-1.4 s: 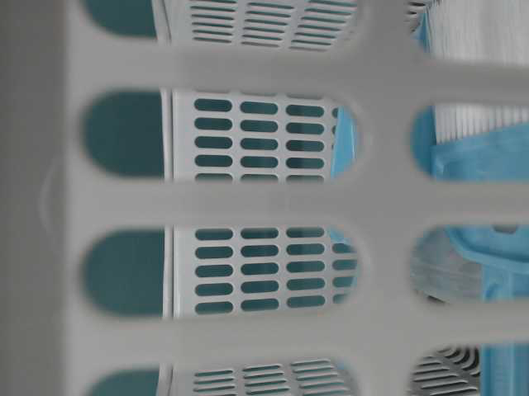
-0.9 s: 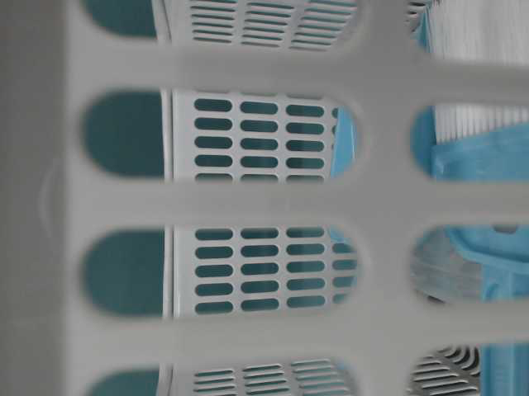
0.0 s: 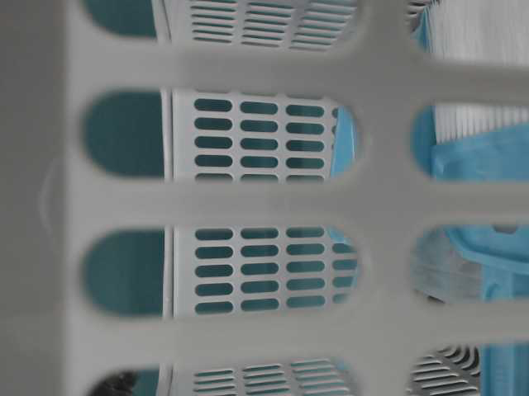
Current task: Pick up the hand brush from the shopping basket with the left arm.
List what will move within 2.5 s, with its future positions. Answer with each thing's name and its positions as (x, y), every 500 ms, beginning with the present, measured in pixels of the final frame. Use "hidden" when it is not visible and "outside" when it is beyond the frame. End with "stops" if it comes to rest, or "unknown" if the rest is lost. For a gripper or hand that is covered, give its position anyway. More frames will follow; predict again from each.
blue hand brush: (498, 190) (498, 190) (499, 190) (499, 187) (499, 183) (479, 181)

